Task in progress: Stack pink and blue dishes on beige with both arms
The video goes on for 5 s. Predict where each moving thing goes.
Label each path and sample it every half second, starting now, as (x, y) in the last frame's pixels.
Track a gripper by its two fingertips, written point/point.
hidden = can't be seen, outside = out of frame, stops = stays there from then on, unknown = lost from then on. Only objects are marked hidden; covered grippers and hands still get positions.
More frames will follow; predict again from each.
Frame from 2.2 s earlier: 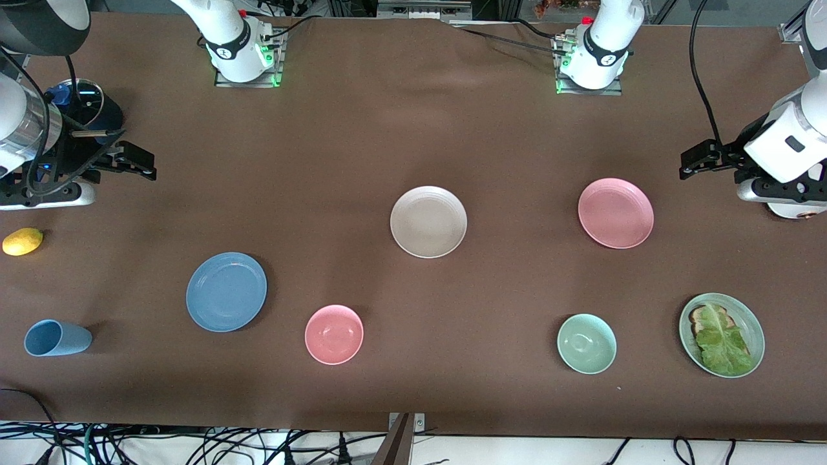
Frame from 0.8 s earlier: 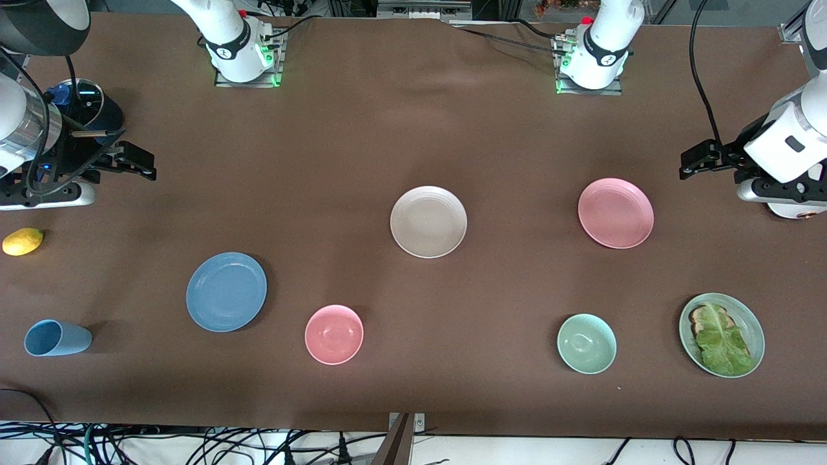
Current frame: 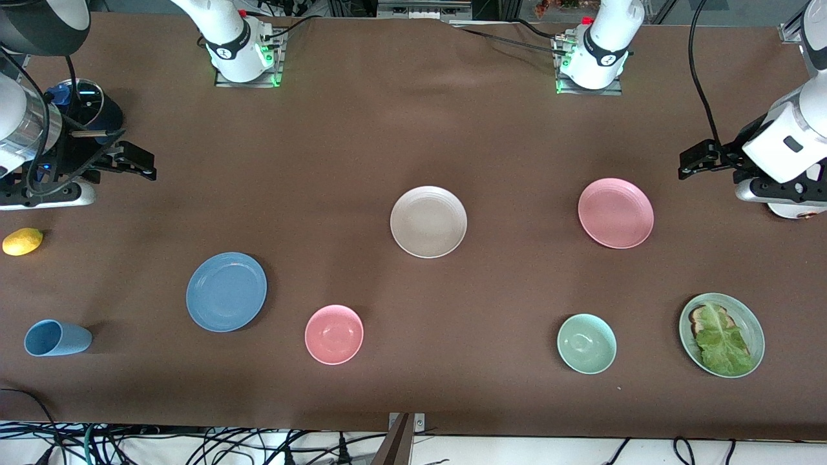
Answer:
pink plate: (615, 213) (615, 213) (615, 213) (615, 213) (615, 213) (615, 213) (615, 213) (615, 213) (615, 213) (623, 208) (585, 209)
robot's left gripper: (681, 174)/(732, 178) (681, 174)/(732, 178) (676, 175)/(726, 179) (667, 194)/(714, 197) (671, 224)/(713, 225) (658, 222)/(696, 225) (643, 213)/(678, 218) (640, 212)/(672, 219) (637, 213)/(658, 219) (654, 217)/(659, 219) (653, 220)/(655, 222)
robot's right gripper: (100, 178)/(151, 175) (100, 178)/(151, 175) (100, 178)/(151, 175) (91, 179)/(141, 177) (90, 192)/(140, 191) (100, 211)/(148, 210) (96, 175)/(148, 171) (92, 171)/(144, 165) stops

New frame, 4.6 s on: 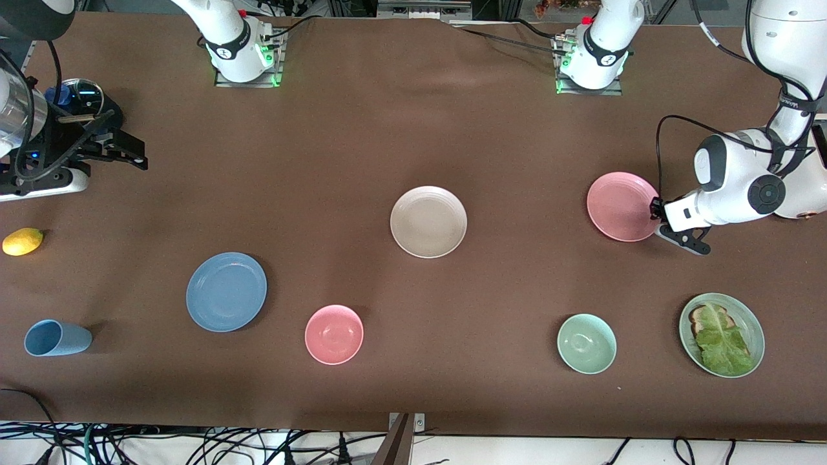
pink plate: (624, 207) (577, 210) (531, 213) (487, 215) (454, 211) (431, 211) (429, 220) stops
robot's left gripper: (654, 217)/(659, 219) (650, 221)/(652, 222) (604, 225)/(606, 225) (516, 216)/(518, 217) (480, 211)/(482, 212) (462, 213)/(464, 213) (458, 216)/(469, 219) (465, 229)/(498, 235) (510, 243)/(544, 245) (559, 249)/(595, 253) (592, 249)/(628, 255)
robot's right gripper: (91, 171)/(143, 165) (91, 171)/(143, 165) (93, 174)/(145, 167) (96, 178)/(147, 171) (96, 178)/(148, 171) (98, 180)/(149, 173) (98, 184)/(149, 177) (101, 203)/(150, 197) (107, 245)/(153, 239) (137, 273)/(176, 267) (147, 282)/(183, 278)

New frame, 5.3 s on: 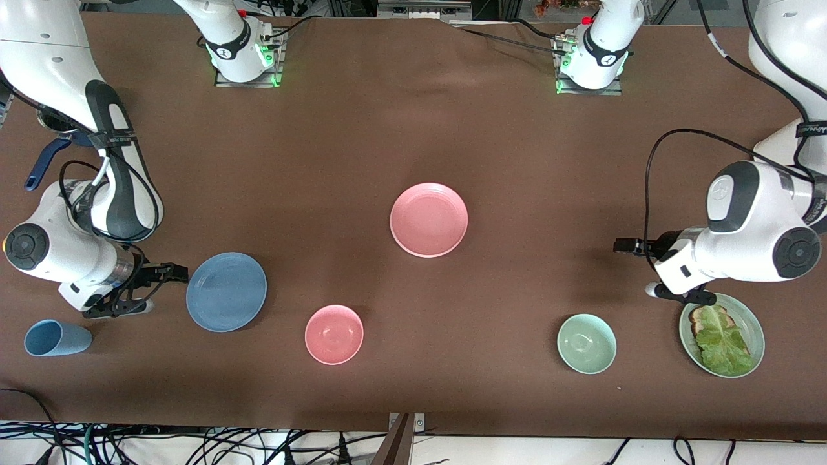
blue plate: (226, 292) (226, 292) (226, 292) (227, 292) (238, 291) (252, 289) (331, 273) (392, 248) (420, 218) (431, 205) (430, 205)
robot's left gripper: (617, 247)/(652, 253) (656, 233)/(695, 240) (689, 218)/(735, 225) (700, 180)/(752, 188) (704, 163)/(753, 169) (685, 169)/(734, 173) (691, 170)/(741, 174) stops
robot's right gripper: (150, 283)/(184, 279) (164, 290)/(192, 287) (176, 293)/(199, 290) (186, 293)/(195, 292) (180, 299)/(182, 298) (207, 293)/(208, 293) (298, 269)/(300, 269) (355, 235)/(357, 236) (384, 205)/(386, 205) (394, 194)/(395, 195) (392, 195)/(394, 195)

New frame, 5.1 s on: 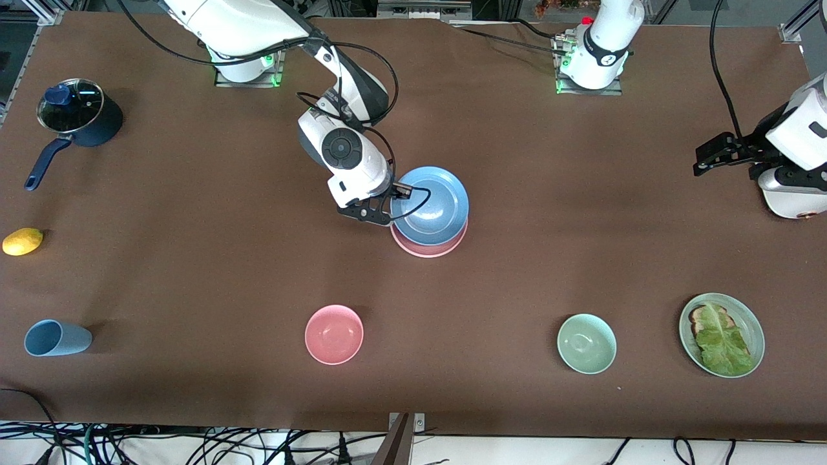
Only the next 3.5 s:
robot's right gripper: (392, 196)/(393, 196) (390, 199)/(391, 200) (393, 203)/(394, 203) (394, 203)/(396, 203) (388, 205)/(395, 206) (374, 208)/(395, 214) (297, 225)/(335, 234) (201, 220)/(248, 223)

